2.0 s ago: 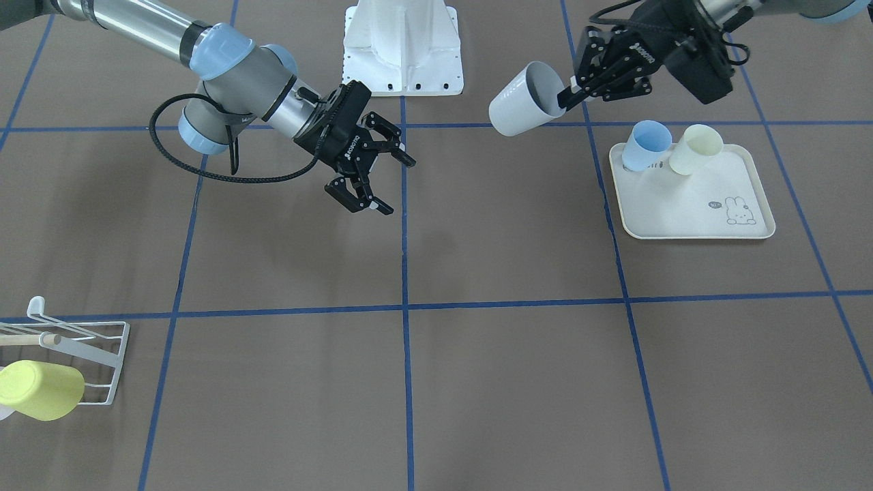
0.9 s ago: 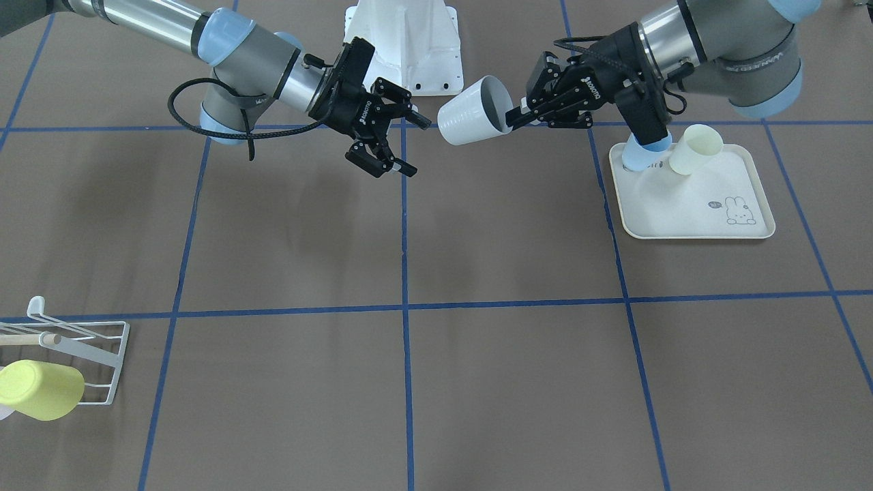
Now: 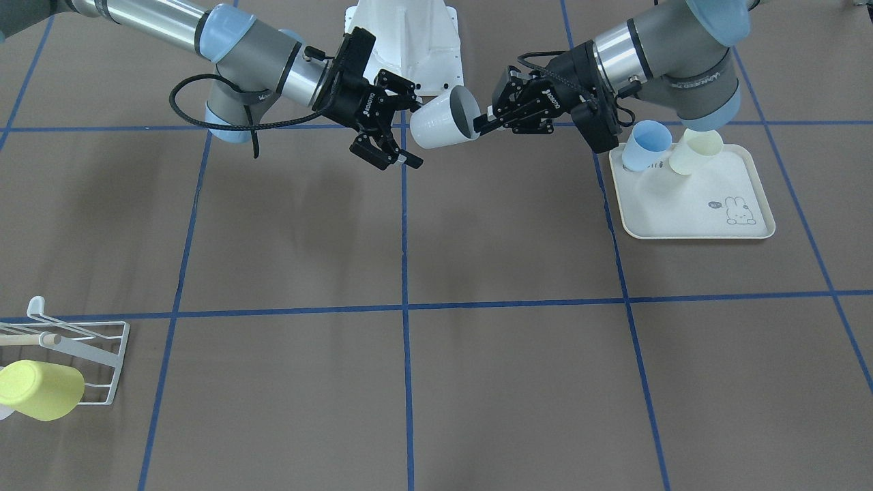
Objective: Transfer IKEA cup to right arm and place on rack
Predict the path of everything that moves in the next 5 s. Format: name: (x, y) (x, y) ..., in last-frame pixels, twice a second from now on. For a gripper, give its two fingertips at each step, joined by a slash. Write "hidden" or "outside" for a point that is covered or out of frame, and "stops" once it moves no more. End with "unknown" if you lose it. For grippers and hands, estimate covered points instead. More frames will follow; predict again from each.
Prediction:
light grey cup: (445, 119) (440, 120) (438, 121) (437, 123) (425, 135) (402, 157) (380, 180) (299, 194) (181, 202) (63, 211) hidden
robot's left gripper: (477, 128)/(477, 128) (472, 129)/(471, 129) (469, 130)/(469, 130) (469, 131)/(468, 130) (469, 133)/(467, 131) (504, 151)/(475, 126) (570, 182)/(534, 163) (693, 194)/(648, 175) (842, 192)/(786, 173) outside/(814, 169) outside/(814, 168)
robot's right gripper: (433, 118)/(421, 162) (434, 118)/(421, 162) (435, 119)/(422, 161) (435, 124)/(425, 157) (432, 126)/(423, 157) (423, 140)/(412, 172) (387, 180)/(373, 209) (314, 191)/(299, 218) (178, 205)/(169, 230) (17, 205)/(26, 228) outside

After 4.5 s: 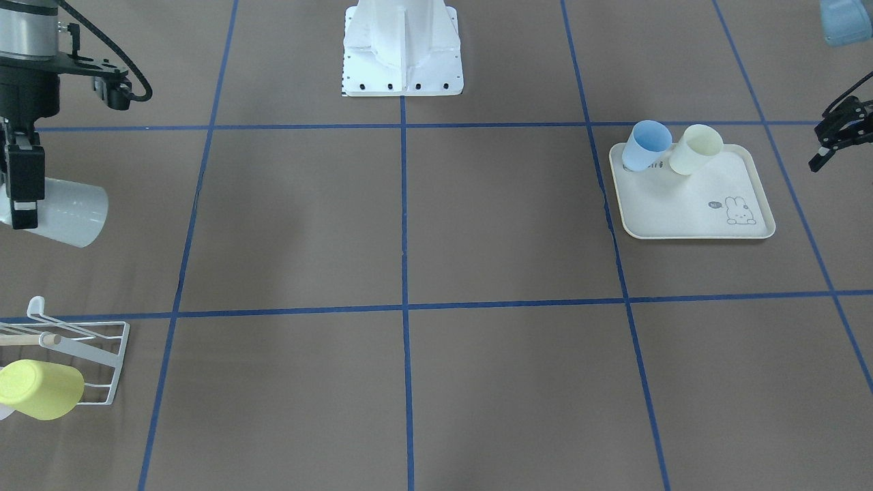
light grey cup: (63, 211) hidden hidden hidden hidden (0, 293) (0, 298) (0, 303) (2, 311) (5, 322) (11, 327)
robot's right gripper: (16, 205)/(26, 228) outside outside outside outside outside outside outside outside outside outside

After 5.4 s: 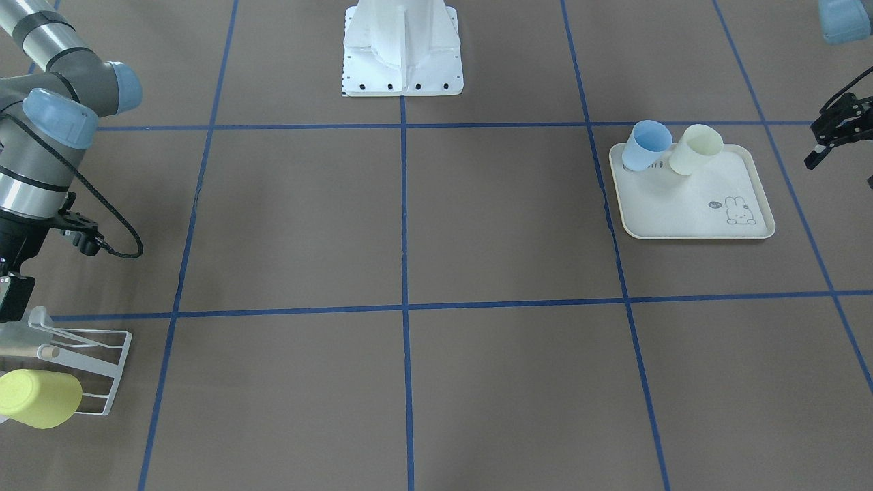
cream white cup: (696, 149) (696, 149) (696, 149) (696, 149) (696, 149) (696, 149) (696, 149) (695, 149) (694, 149) (698, 148) (716, 145)
robot's left gripper: (869, 185)/(810, 167) (869, 185)/(810, 166) (870, 184)/(811, 170) (805, 184)/(753, 174) (757, 159)/(709, 150) (756, 156)/(709, 150) (750, 153)/(704, 147) (747, 147)/(706, 142) (724, 145)/(715, 144) stops
robot's right gripper: outside outside (65, 280)/(47, 308) (155, 241)/(108, 272) (213, 219)/(158, 251) (222, 216)/(169, 248) (223, 217)/(170, 249) (225, 217)/(172, 248) stops

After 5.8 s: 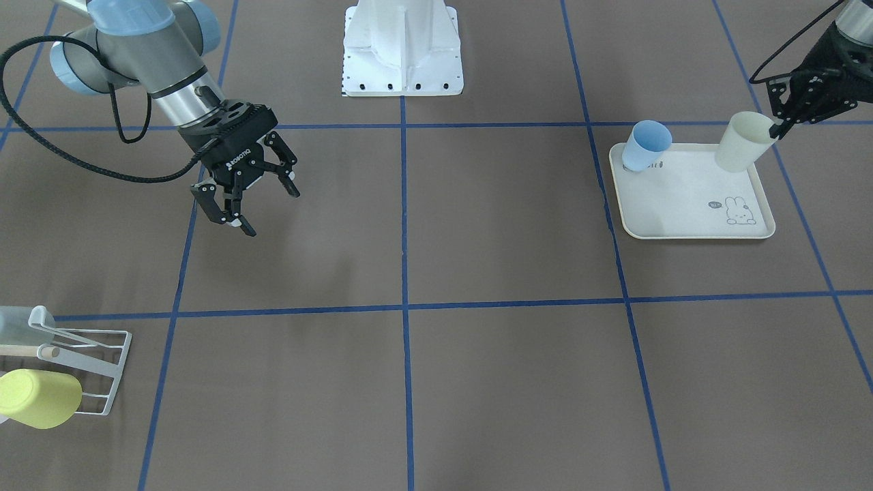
cream white cup: (745, 140) (657, 121) (570, 102) (488, 85) (452, 94) (416, 103) (405, 109) stops
robot's left gripper: (776, 136)/(775, 136) (714, 120)/(713, 120) (619, 92)/(619, 91) (519, 88)/(518, 88) (465, 98)/(463, 97) (442, 109)/(441, 108) (436, 116)/(435, 115) (432, 120)/(431, 120) stops
robot's right gripper: (293, 198)/(253, 233) (331, 187)/(300, 225) (368, 162)/(342, 203) (384, 138)/(364, 181) (394, 122)/(378, 165) (403, 115)/(388, 158) (404, 112)/(389, 155) (404, 112)/(389, 155) (404, 113)/(390, 154) (405, 113)/(393, 151) (407, 117)/(397, 147)

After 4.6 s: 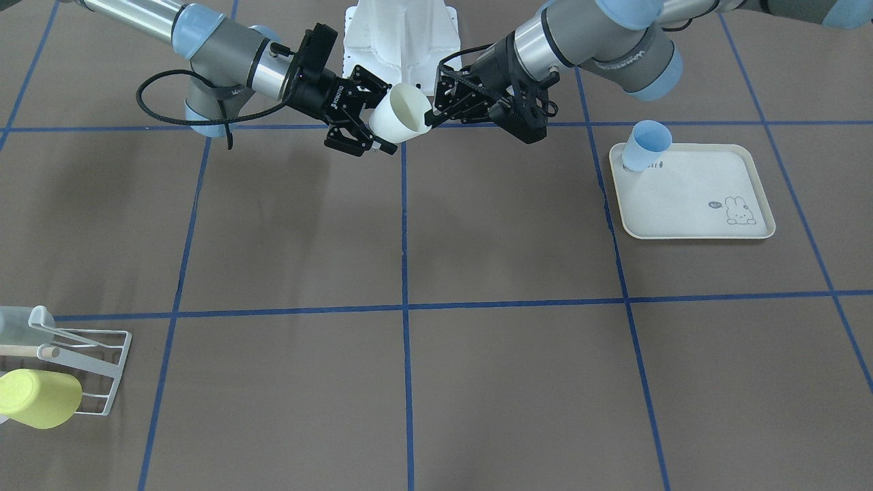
cream white cup: (400, 113) (398, 117) (372, 152) (345, 188) (286, 216) (198, 234) (113, 249) (30, 263) (23, 267) (27, 276) (32, 285)
robot's left gripper: (430, 122)/(429, 121) (438, 124)/(422, 114) (472, 137)/(432, 115) (524, 160)/(480, 147) (631, 158)/(580, 144) (728, 164)/(672, 149) stops
robot's right gripper: (406, 115)/(395, 149) (406, 117)/(396, 147) (398, 129)/(387, 158) (363, 181)/(349, 208) (286, 228)/(269, 251) (176, 243)/(164, 264) (51, 271)/(61, 287) outside outside outside outside/(4, 300)

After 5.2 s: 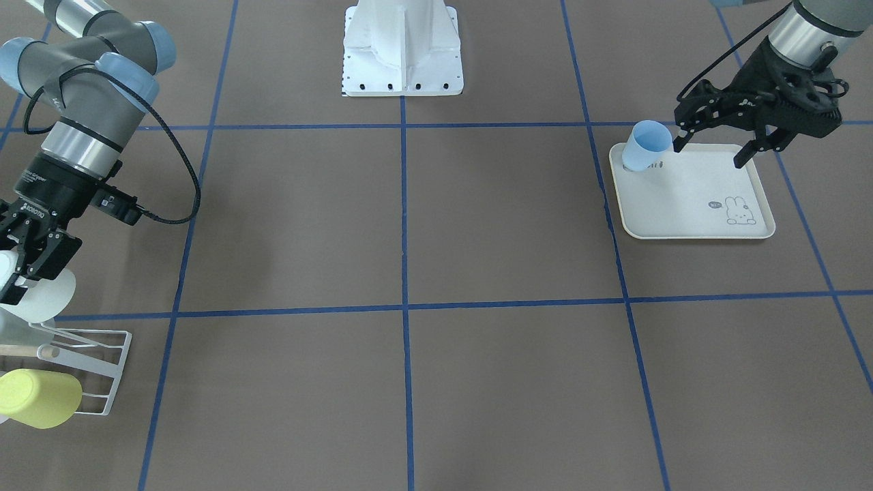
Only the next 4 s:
cream white cup: (34, 289) (34, 292) (34, 296) (32, 302) (32, 308) (33, 312) (34, 316) (41, 320) (52, 323)
robot's right gripper: outside/(5, 303) outside/(8, 308) outside/(3, 310) outside outside/(2, 323) outside/(5, 331) outside/(10, 338) outside/(13, 338) outside/(35, 340)

